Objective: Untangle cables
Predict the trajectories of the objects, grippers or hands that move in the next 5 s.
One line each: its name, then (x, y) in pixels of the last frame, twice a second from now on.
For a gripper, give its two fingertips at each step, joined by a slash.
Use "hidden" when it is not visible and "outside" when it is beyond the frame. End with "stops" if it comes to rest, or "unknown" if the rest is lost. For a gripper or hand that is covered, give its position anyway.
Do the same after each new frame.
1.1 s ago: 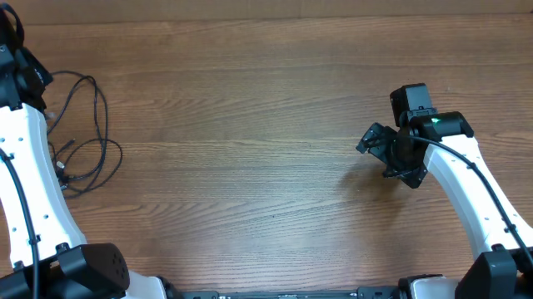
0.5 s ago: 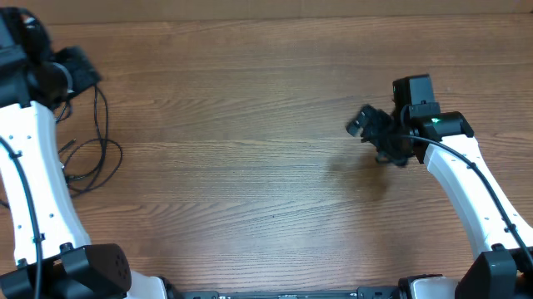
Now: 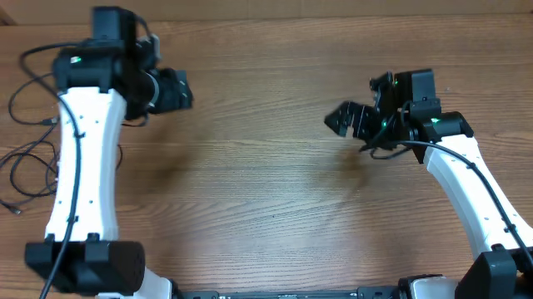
robot's left gripper: (158, 112)/(194, 104) (157, 151)/(196, 145) (163, 171)/(200, 167) (137, 188)/(185, 180) (135, 194)/(182, 185) stops
robot's right gripper: (331, 126)/(364, 135) (353, 168)/(393, 176) (359, 178)/(399, 185) (374, 170)/(417, 172) (373, 171)/(416, 173) (373, 171)/(417, 173) (387, 172)/(434, 174) (396, 156)/(442, 155) (396, 156)/(441, 150) (387, 162)/(431, 157) (379, 168)/(422, 165)

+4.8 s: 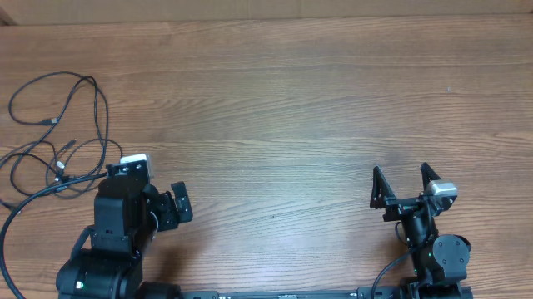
robot's left gripper: (134, 194)/(182, 185) (134, 194)/(182, 185) (134, 194)/(182, 185) (134, 194)/(182, 185) (135, 181)/(181, 172) (138, 163)/(182, 162) (143, 165)/(190, 169) (152, 174)/(196, 177) stops

